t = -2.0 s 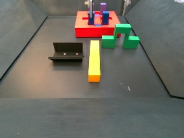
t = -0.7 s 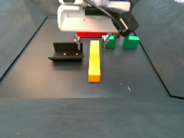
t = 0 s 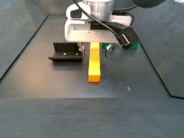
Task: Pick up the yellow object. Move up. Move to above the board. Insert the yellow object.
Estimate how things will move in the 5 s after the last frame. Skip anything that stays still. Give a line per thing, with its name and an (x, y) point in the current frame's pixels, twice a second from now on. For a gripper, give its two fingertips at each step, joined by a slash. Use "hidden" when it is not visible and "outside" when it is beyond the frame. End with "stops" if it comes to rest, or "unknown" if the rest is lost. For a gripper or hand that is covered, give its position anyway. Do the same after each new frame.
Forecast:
yellow bar: (95, 60) (95, 60) (95, 60) (97, 60) (100, 60) (99, 58) (101, 51) hidden hidden hidden hidden
gripper: (84, 56)/(104, 57) (85, 60)/(105, 60) (87, 61)/(107, 61) (92, 61)/(102, 61) (94, 61)/(103, 61) (93, 60)/(102, 60) (94, 53)/(103, 53) (94, 24)/(106, 24) outside outside outside

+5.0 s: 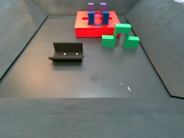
yellow bar: hidden hidden hidden hidden (97, 1) (97, 3) (98, 4) (98, 3) (99, 4) stops
gripper: outside outside outside outside outside (92, 5)/(99, 5) (92, 5)/(99, 5) (93, 5)/(100, 6) (94, 6)/(101, 6) stops

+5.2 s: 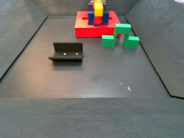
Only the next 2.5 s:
yellow bar: (98, 5) (98, 7) (98, 10) (98, 13) (98, 14) (97, 16)
gripper: (94, 8)/(100, 8) (94, 10)/(100, 10) (94, 12)/(101, 12) (94, 15)/(100, 15) (94, 18)/(100, 17) (94, 18)/(100, 17)

